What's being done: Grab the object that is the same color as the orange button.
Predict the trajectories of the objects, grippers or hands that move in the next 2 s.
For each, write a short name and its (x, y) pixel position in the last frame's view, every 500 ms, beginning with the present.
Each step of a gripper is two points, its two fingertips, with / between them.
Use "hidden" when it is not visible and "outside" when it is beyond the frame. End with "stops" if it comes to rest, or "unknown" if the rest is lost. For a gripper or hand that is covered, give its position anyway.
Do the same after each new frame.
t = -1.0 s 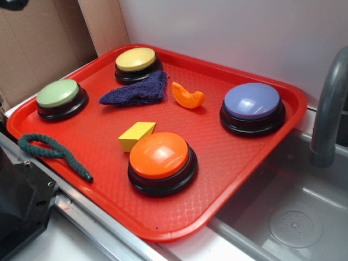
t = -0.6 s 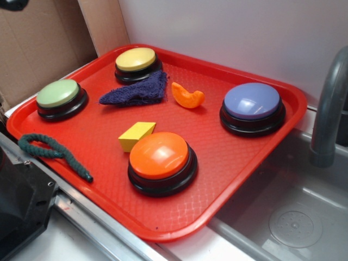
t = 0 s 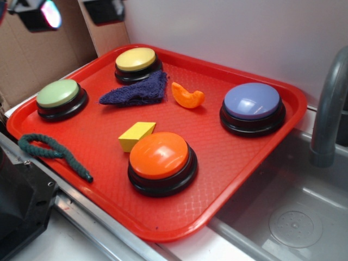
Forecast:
robot's right gripper: (59, 32)/(109, 25) (137, 67)/(180, 53) (166, 93)/(203, 78) (171, 107)/(207, 93) (179, 105)/(202, 96)

